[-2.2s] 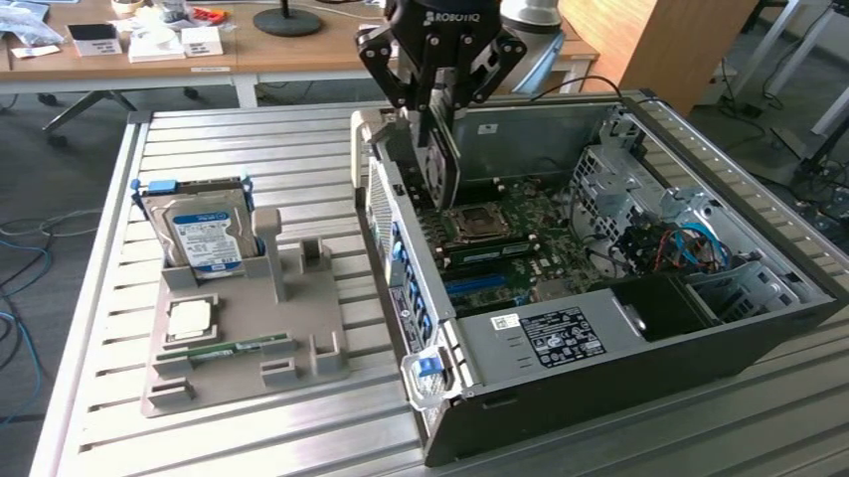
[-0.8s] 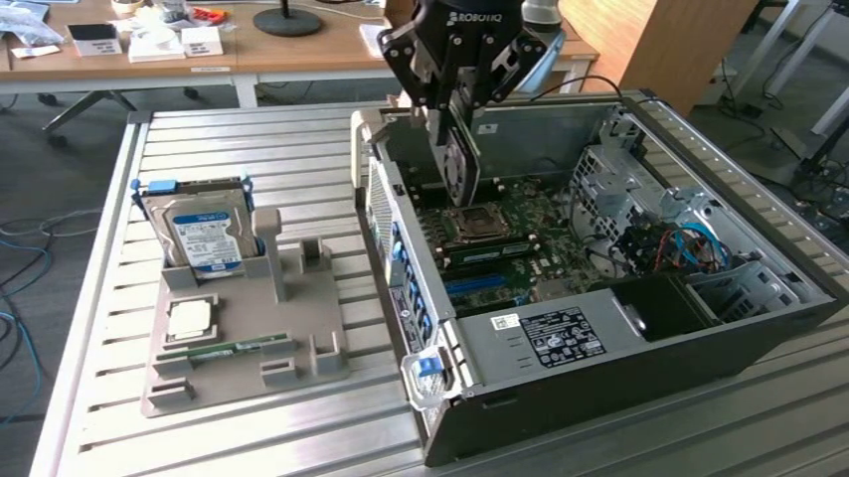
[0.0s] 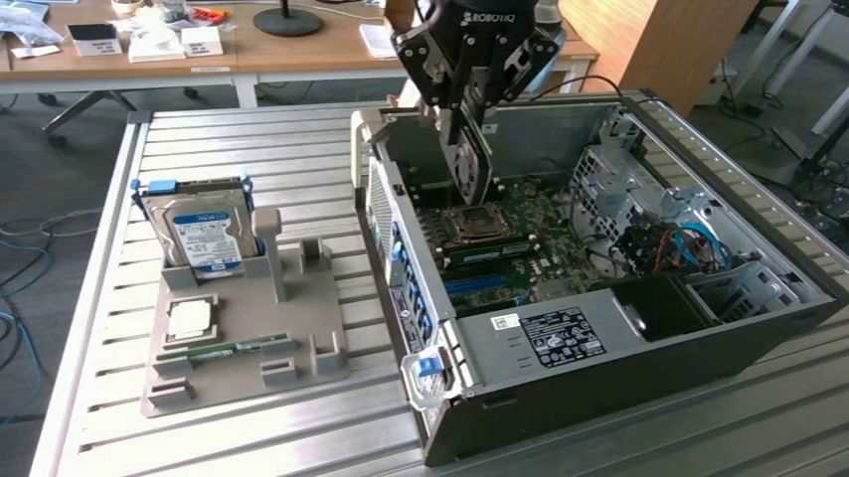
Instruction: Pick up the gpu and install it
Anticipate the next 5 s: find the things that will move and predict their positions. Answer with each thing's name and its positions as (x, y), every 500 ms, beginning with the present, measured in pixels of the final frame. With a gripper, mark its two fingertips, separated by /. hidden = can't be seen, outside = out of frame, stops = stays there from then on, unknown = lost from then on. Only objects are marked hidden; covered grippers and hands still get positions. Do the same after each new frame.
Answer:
graphics card with fan: (467, 146) (474, 145) (479, 143) (482, 142) (484, 141) (487, 141) (490, 141) (495, 140) (501, 139) (507, 138) (513, 138)
gripper: (467, 139)/(450, 140) (474, 138)/(456, 139) (480, 138)/(463, 139) (482, 137)/(465, 139) (482, 137)/(465, 139) (484, 137)/(467, 138) (490, 137)/(473, 138) (496, 136)/(480, 137) (503, 135)/(487, 137) (510, 135)/(494, 136) (517, 134)/(500, 135)

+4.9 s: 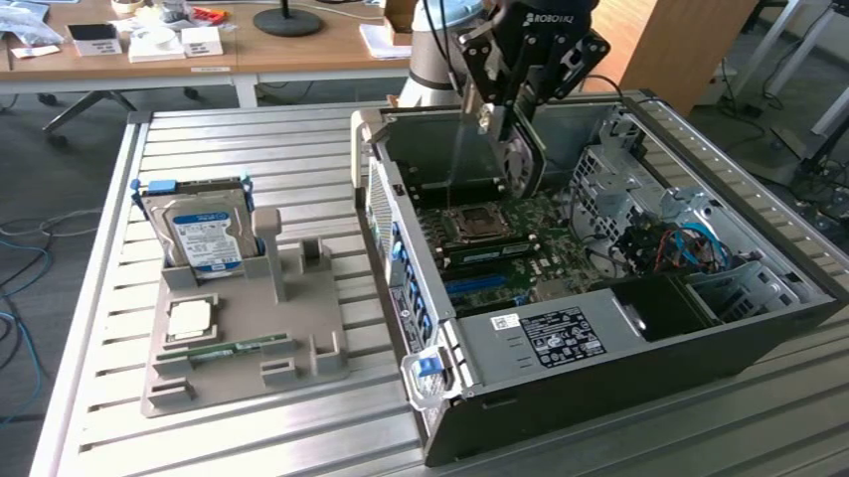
graphics card with fan: (512, 138) (519, 137) (525, 136) (532, 135) (538, 135) (544, 134) (550, 133) (555, 133) (559, 132) stops
gripper: (515, 134)/(499, 135) (522, 134)/(506, 135) (530, 133)/(513, 134) (536, 132)/(521, 133) (543, 132)/(527, 133) (549, 131)/(534, 132) (555, 130)/(540, 132) (562, 130)/(546, 131) stops

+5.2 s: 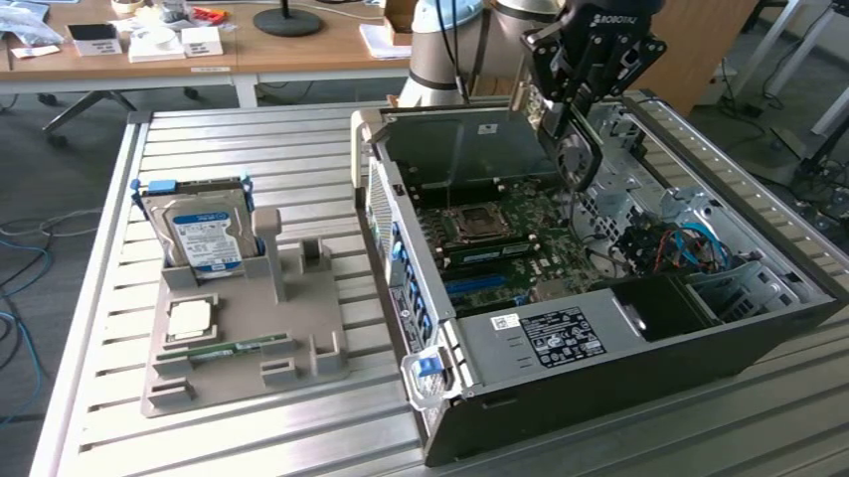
graphics card with fan: (562, 131) (567, 130) (572, 130) (577, 129) (581, 129) (582, 129) (583, 129) (583, 129) (585, 128) (589, 128) (593, 127)
gripper: (569, 129)/(554, 130) (574, 129)/(559, 130) (580, 128)/(565, 129) (585, 128)/(571, 129) (587, 127)/(572, 129) (588, 127)/(573, 128) (590, 127)/(575, 128) (590, 127)/(575, 128) (592, 127)/(578, 128) (596, 127)/(581, 128) (600, 126)/(586, 127)

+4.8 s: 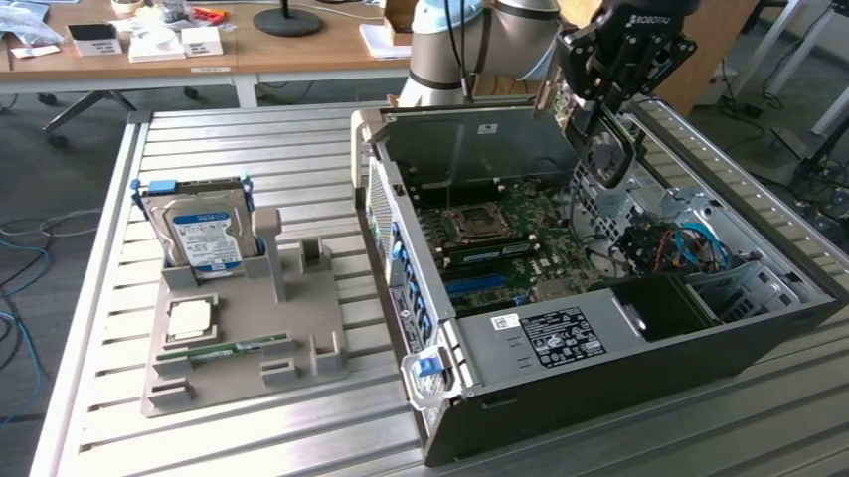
graphics card with fan: (590, 127) (596, 126) (602, 125) (608, 125) (610, 124) (612, 124) (615, 123) (618, 123) (622, 122) (626, 121) (631, 120)
gripper: (598, 126)/(584, 127) (604, 126)/(590, 127) (610, 125)/(596, 126) (617, 125)/(603, 126) (622, 124)/(608, 125) (623, 124)/(609, 125) (623, 124)/(609, 125) (626, 124)/(613, 125) (630, 123)/(617, 124) (634, 123)/(621, 124) (639, 123)/(626, 124)

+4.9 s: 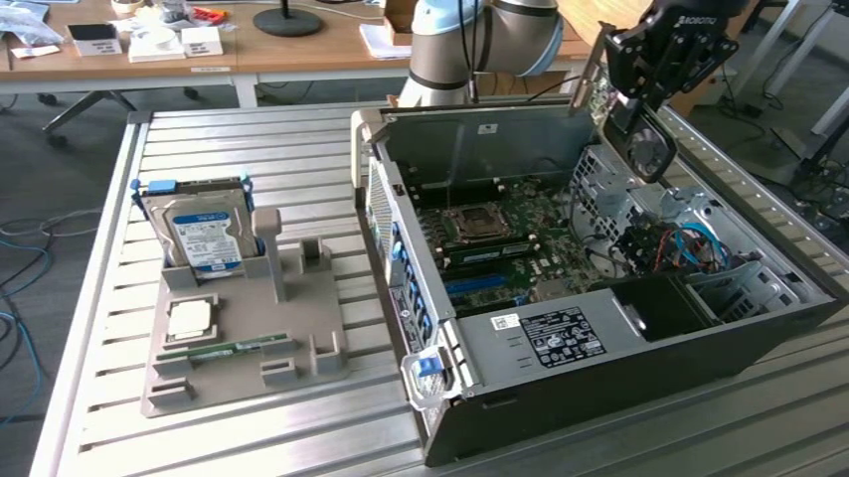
graphics card with fan: (630, 121) (633, 120) (635, 119) (636, 119) (638, 119) (641, 118) (642, 118) (643, 118) stops
gripper: (638, 123)/(625, 124) (642, 122)/(628, 123) (642, 122)/(628, 123) (643, 122)/(630, 123) (646, 122)/(633, 123) (649, 122)/(636, 123) (649, 122)/(636, 123) (651, 122)/(638, 122) (654, 121)/(641, 122) stops

